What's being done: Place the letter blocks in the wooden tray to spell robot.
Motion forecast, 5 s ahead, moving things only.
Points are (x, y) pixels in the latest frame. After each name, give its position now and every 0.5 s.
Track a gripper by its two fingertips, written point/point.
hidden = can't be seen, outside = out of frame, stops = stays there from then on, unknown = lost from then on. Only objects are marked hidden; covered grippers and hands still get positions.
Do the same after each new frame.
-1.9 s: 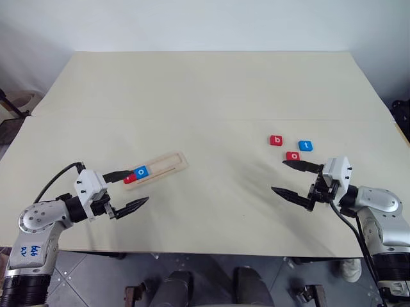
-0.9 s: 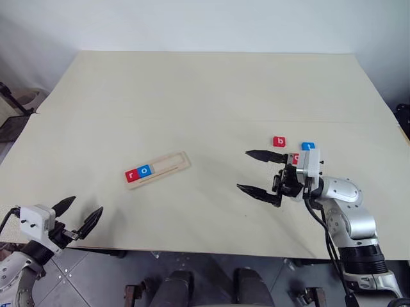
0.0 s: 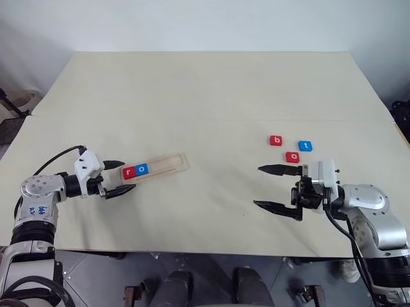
wooden tray: (155, 169) (159, 169) (196, 187) (218, 194) (233, 191) (237, 189) (238, 189) (236, 189) (234, 189) (232, 188) (230, 188)
red letter r block: (129, 173) (133, 173) (167, 187) (191, 190) (207, 184) (211, 182) (212, 182) (210, 182) (208, 182) (207, 182) (204, 183)
blue letter o block: (142, 169) (145, 169) (181, 185) (204, 191) (220, 186) (224, 184) (225, 184) (223, 184) (221, 184) (219, 184) (217, 184)
left gripper: (126, 164)/(136, 185) (132, 166)/(141, 185) (169, 177)/(171, 201) (193, 181)/(193, 206) (209, 175)/(208, 199) (213, 173)/(212, 199) (182, 169)/(187, 196) (179, 168)/(185, 196) (187, 164)/(194, 193) (190, 161)/(197, 191) (189, 159)/(197, 189)
right gripper: (258, 168)/(253, 201) (263, 164)/(257, 196) (282, 172)/(274, 204) (303, 193)/(293, 226) (309, 203)/(296, 235) (320, 198)/(302, 227) (355, 171)/(326, 184) (342, 157)/(314, 167) (323, 149)/(298, 160) (309, 144)/(285, 153) (292, 138)/(268, 145)

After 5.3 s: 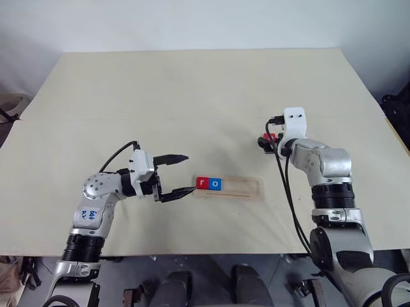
red letter b block: (270, 138) (273, 139) (285, 148) (294, 170) (300, 187) (303, 194) (302, 193) (301, 192) (275, 185) (239, 179) (235, 183)
left gripper: (189, 157)/(197, 187) (190, 159)/(197, 189) (192, 162)/(199, 193) (196, 163)/(201, 193) (198, 164)/(202, 194) (197, 167)/(200, 197) (194, 170)/(197, 201) (194, 171)/(197, 203) (193, 170)/(197, 202) stops
right gripper: (282, 134)/(258, 139) (280, 138)/(267, 141) (293, 148)/(279, 152) (306, 165)/(289, 174) (316, 172)/(296, 187) (331, 184)/(316, 209) (323, 185)/(317, 212) (298, 182)/(297, 203) (273, 178)/(272, 192) (238, 172)/(235, 185) (232, 172)/(229, 190)

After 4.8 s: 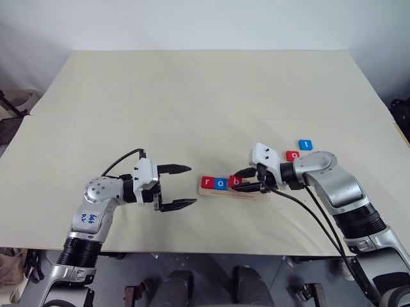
left gripper: (192, 168)/(197, 200) (192, 168)/(197, 200) (192, 167)/(198, 198) (192, 167)/(198, 198) (192, 166)/(198, 197) (193, 164)/(199, 196) (192, 164)/(199, 195) (193, 163)/(199, 193) (195, 162)/(199, 192) stops
right gripper: (234, 175)/(231, 188) (229, 167)/(227, 194) (245, 179)/(244, 191) (235, 188)/(235, 191) (235, 187)/(235, 190) (238, 183)/(238, 185) (256, 178)/(256, 180) (341, 181)/(318, 200) (345, 178)/(320, 194) (327, 154)/(303, 165) (317, 148)/(294, 155)

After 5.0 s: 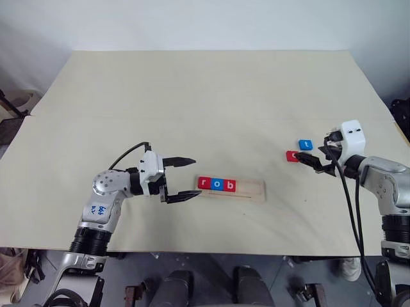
red letter o block: (293, 156) (292, 156) (293, 156) (289, 166) (297, 195) (298, 197) (299, 198) (300, 199) (300, 198) (286, 194) (248, 181)
left gripper: (196, 161)/(202, 191) (197, 162)/(203, 192) (198, 161)/(204, 191) (199, 162)/(204, 192) (204, 169)/(208, 199) (200, 169)/(205, 199) (196, 168)/(202, 199) (192, 167)/(199, 198) (195, 170)/(201, 202) (197, 174)/(202, 206) (196, 174)/(201, 207)
right gripper: (318, 148)/(295, 155) (313, 150)/(290, 156) (303, 153)/(279, 157) (297, 164)/(281, 167) (306, 194)/(290, 197) (315, 194)/(301, 206) (323, 192)/(313, 213) (319, 187)/(315, 215) (301, 189)/(303, 213) (287, 187)/(288, 202) (250, 175)/(250, 189)

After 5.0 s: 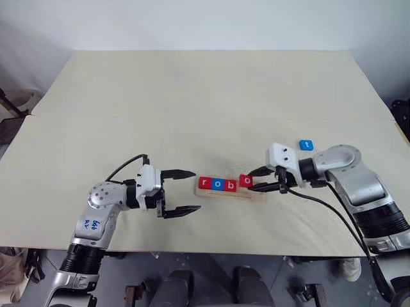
blue letter t block: (306, 145) (305, 145) (308, 146) hidden (306, 145) (304, 144) (303, 144) (298, 170) (294, 185) stops
left gripper: (196, 174)/(201, 207) (196, 173)/(202, 206) (197, 173)/(202, 205) (198, 169)/(203, 201) (199, 165)/(204, 196) (198, 166)/(204, 197) (196, 168)/(203, 198) (202, 168)/(207, 198) (205, 167)/(209, 198) (202, 166)/(207, 197) (198, 165)/(203, 196)
right gripper: (248, 175)/(247, 188) (244, 179)/(245, 193) (256, 165)/(254, 193) (300, 165)/(285, 185) (338, 168)/(309, 179) (326, 149)/(304, 156) (310, 142)/(297, 146) (306, 168)/(292, 172) (311, 180)/(287, 183) (331, 182)/(313, 201) (319, 178)/(310, 204)

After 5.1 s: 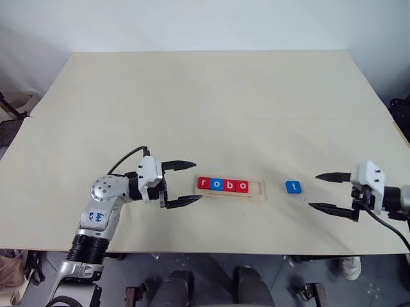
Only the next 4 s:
blue letter t block: (293, 187) (284, 184) (272, 179) (255, 184) (256, 187) stops
left gripper: (197, 164)/(202, 196) (196, 165)/(202, 196) (195, 166)/(202, 197) (195, 165)/(202, 197) (195, 165)/(202, 196) (195, 165)/(202, 196) (195, 165)/(202, 196) (189, 166)/(196, 196) (165, 164)/(173, 194)
right gripper: (315, 177)/(308, 204) (293, 173)/(290, 195) (273, 171)/(272, 187) (255, 177)/(255, 191) (257, 175)/(256, 195) (258, 173)/(258, 195) (258, 183)/(258, 193) (263, 186)/(262, 193) (283, 183)/(280, 209)

